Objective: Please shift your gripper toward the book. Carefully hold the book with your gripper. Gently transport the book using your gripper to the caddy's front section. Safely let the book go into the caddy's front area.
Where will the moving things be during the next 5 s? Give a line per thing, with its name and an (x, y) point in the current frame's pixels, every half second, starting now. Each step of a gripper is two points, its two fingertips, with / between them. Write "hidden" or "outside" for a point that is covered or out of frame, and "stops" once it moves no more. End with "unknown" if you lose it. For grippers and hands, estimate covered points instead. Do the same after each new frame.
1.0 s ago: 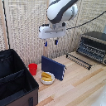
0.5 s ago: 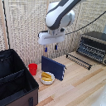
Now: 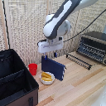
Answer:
dark blue book: (53, 68) (53, 68) (53, 68) (53, 68) (51, 63) (52, 53) (53, 45) (55, 41) (55, 40) (52, 43) (45, 48)
gripper: (56, 56)/(47, 58) (55, 61)/(47, 63) (54, 63)/(49, 64) (52, 63)/(50, 64) (51, 57)/(49, 58) (51, 46)/(49, 47) (52, 38)/(50, 38) (55, 34)/(52, 34) (57, 34)/(54, 33) (54, 37)/(52, 36) (49, 42)/(46, 41)

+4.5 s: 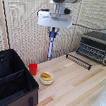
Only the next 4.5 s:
dark blue book: (52, 43) (45, 48) (38, 54) (36, 53) (34, 52) (30, 56) (24, 62) (17, 69) (13, 72) (9, 78)
gripper: (54, 37)/(52, 36) (49, 42)/(46, 41) (43, 46)/(40, 46) (43, 44)/(40, 44) (42, 43)/(39, 42) (38, 47)/(35, 46) (32, 54)/(30, 53) (27, 60)/(25, 59) (23, 63)/(21, 61) (20, 67)/(17, 65)

